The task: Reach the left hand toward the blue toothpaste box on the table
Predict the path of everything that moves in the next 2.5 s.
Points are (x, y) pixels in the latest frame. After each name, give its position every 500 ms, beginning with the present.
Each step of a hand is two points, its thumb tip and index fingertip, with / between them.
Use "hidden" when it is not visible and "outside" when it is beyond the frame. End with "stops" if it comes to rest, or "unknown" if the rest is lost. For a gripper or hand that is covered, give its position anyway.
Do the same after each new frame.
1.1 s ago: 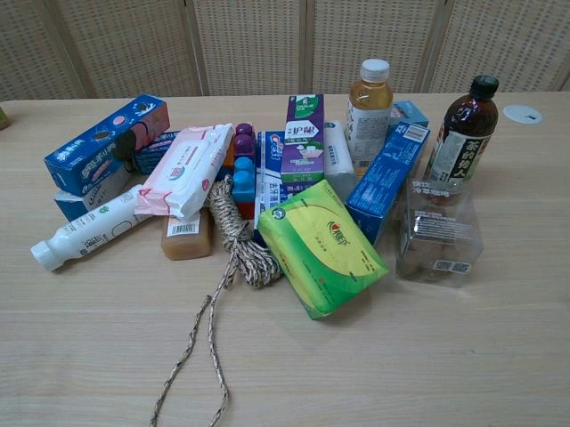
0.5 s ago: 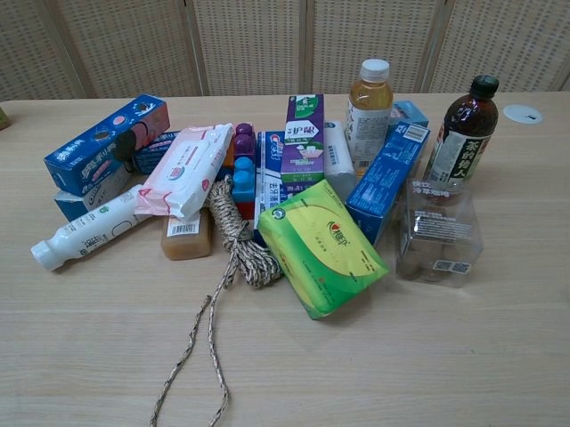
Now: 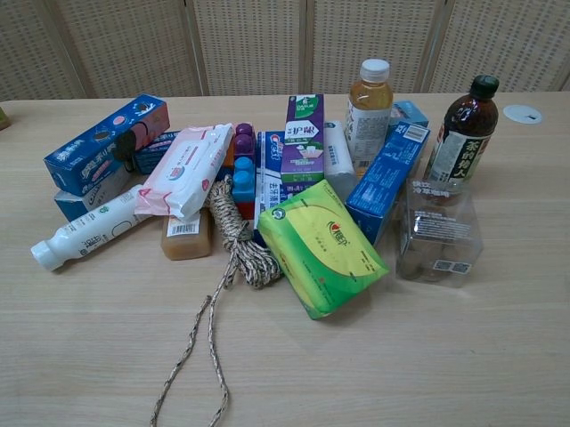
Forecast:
blue and pink Oreo box: (109, 144) (109, 144) (109, 144) (109, 144) (103, 135) (116, 91)
left robot hand: outside (0, 109)/(72, 76) (30, 146)/(129, 118) (53, 169)/(153, 149) (63, 157)/(106, 140) (67, 101)/(107, 74)

